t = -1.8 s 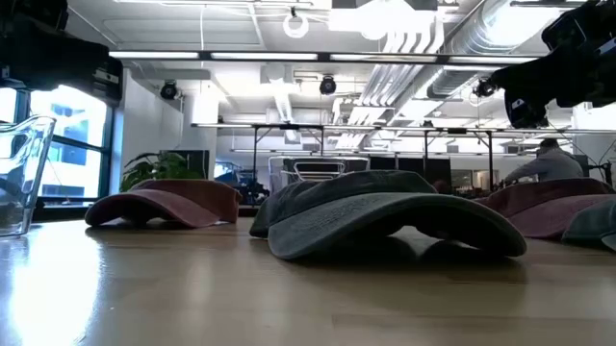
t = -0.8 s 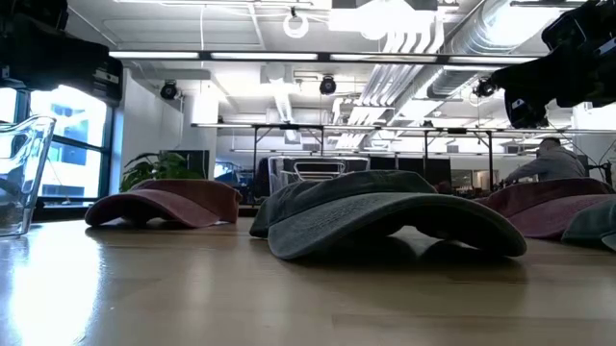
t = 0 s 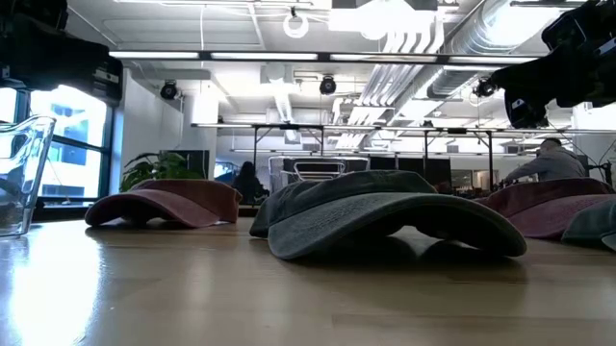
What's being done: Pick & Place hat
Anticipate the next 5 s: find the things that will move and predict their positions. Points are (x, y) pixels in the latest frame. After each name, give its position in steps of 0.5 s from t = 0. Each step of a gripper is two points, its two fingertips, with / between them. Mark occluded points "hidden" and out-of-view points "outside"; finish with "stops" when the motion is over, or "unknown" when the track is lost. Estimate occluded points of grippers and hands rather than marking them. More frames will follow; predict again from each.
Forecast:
robot's left gripper: (100, 48)/(100, 48) (130, 24)/(130, 24) (202, 32)/(202, 32) (319, 28)/(319, 28) (321, 154)/(338, 143) (317, 209)/(336, 205) (349, 218)/(351, 218) (359, 142)/(359, 142) (346, 209)/(360, 208) (357, 245)/(360, 245) (353, 196)/(353, 196)
robot's right gripper: (494, 80)/(493, 81) (494, 80)/(493, 81) (494, 80)/(493, 81) (493, 81)/(492, 82) (494, 82)/(492, 83) (493, 87)/(492, 88) (492, 90)/(491, 91) (510, 69)/(508, 70) (499, 89)/(498, 91) (494, 97)/(493, 98) (494, 94)/(493, 95)

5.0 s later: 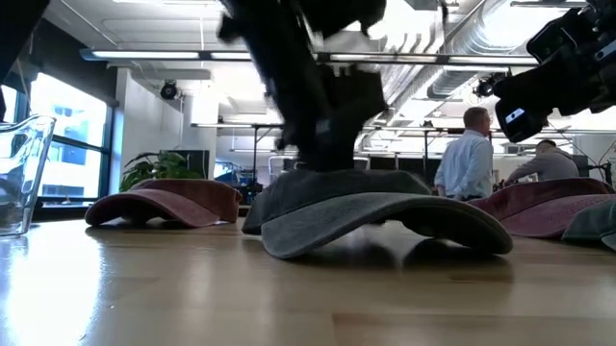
dark green baseball cap: (373, 210) (379, 189) (384, 167) (386, 155) (372, 142) (321, 73) (322, 120) (322, 158) (322, 163) (323, 168) (323, 168)
robot's left gripper: (353, 196)/(353, 196) (368, 95)/(368, 95) (388, 40)/(388, 40) (389, 29)/(389, 29) (345, 35)/(351, 37) (211, 8)/(218, 12) (184, 32)/(190, 36) (181, 38)/(188, 43) stops
robot's right gripper: (494, 94)/(493, 95) (475, 74)/(473, 75) (413, 47)/(401, 78) (425, 32)/(402, 81) (386, 73)/(385, 76) (326, 11)/(326, 12) (318, 84)/(318, 84) (317, 131)/(317, 131) (321, 135)/(317, 126) (330, 106)/(330, 96) (361, 137)/(361, 136)

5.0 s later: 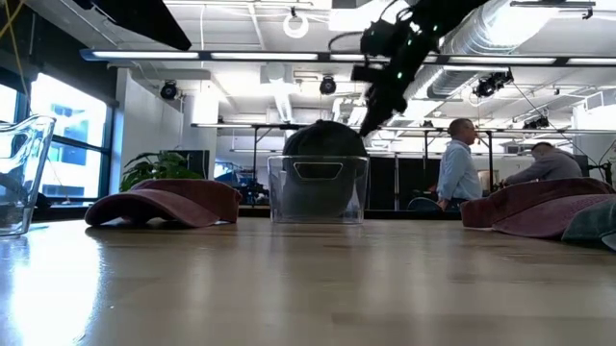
maroon baseball cap: (166, 203) (166, 203) (166, 203) (166, 203) (166, 203) (169, 201) (185, 195) (233, 139) (272, 105) (282, 119) (304, 143)
robot's left gripper: (181, 42)/(188, 47) (175, 60)/(183, 64) (189, 98)/(192, 101) (190, 132)/(197, 132) (187, 185)/(199, 185) (180, 213)/(188, 214) (195, 187)/(196, 187) (247, 76)/(247, 76) (274, 56)/(274, 56) (283, 58)/(283, 58) (279, 46)/(285, 45)
robot's right gripper: (361, 137)/(361, 136) (357, 131)/(357, 130) (337, 105)/(337, 105) (373, 110)/(373, 110) (379, 116)/(378, 116) (378, 114)/(378, 114) (377, 113)/(377, 113) (371, 82)/(370, 84) (345, 32)/(341, 58) (314, 63)/(312, 84) (321, 88)/(321, 89)

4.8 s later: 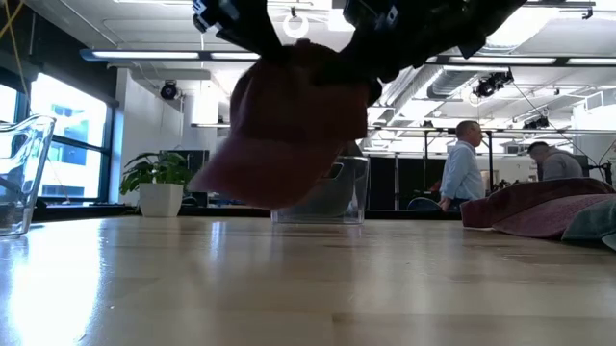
maroon baseball cap: (289, 128) (315, 151) (333, 142) (365, 124) (368, 130) (379, 130) (380, 133) (375, 138) (362, 141) (341, 139) (320, 136)
robot's left gripper: (283, 61)/(286, 61) (307, 39)/(308, 38) (332, 74)/(317, 57) (346, 75)/(329, 57) (369, 35)/(348, 9) (385, 71)/(368, 49) (386, 52)/(350, 12) (395, 35)/outside (387, 64)/(368, 35) (381, 59)/(365, 30) (354, 49)/(352, 47)
robot's right gripper: (314, 80)/(314, 81) (327, 78)/(327, 79) (345, 78)/(344, 78) (358, 48)/(356, 48) (381, 49)/(379, 49) (393, 41)/(393, 42) (392, 55)/(391, 55) (387, 70)/(386, 70) (393, 72)/(392, 72) (390, 69)/(388, 69) (393, 68)/(382, 68)

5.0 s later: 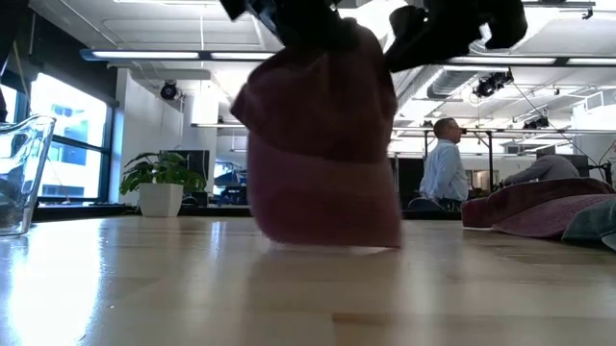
maroon baseball cap: (320, 136) (239, 71) (141, 38) (77, 12) (42, 49) (31, 76) (32, 86) (32, 97) stops
robot's left gripper: (354, 49)/(352, 47) outside outside outside outside outside outside (48, 25)/(3, 16) outside outside outside
robot's right gripper: (393, 68)/(382, 68) (434, 46)/(418, 53) (422, 20)/(409, 27) (422, 2)/(407, 11) outside outside outside outside outside (432, 4)/(416, 14) (513, 89)/(495, 95)

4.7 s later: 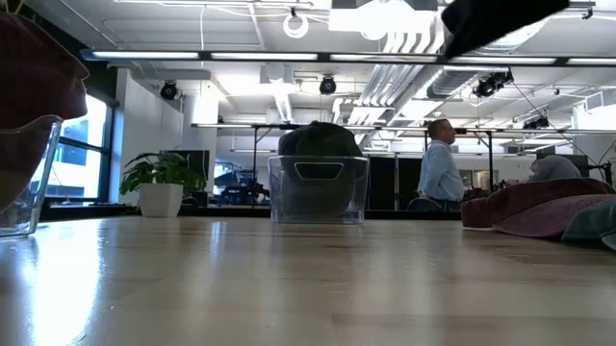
teal green baseball cap: (597, 226) (597, 226) (597, 226) (582, 229) (570, 235) (568, 236) (570, 237) (572, 237) (568, 239) (561, 240) (555, 242)
robot's left gripper: outside (430, 32)/(431, 30) (456, 91)/(458, 89) outside (506, 21)/(509, 16) (508, 61)/(523, 46) (513, 101)/(537, 89) (533, 14)/(565, 1) (603, 71)/outside (608, 166)/outside (535, 220)/(558, 223)
robot's right gripper: (466, 48)/(449, 56) (551, 132)/(530, 137) outside outside outside outside outside outside outside outside outside

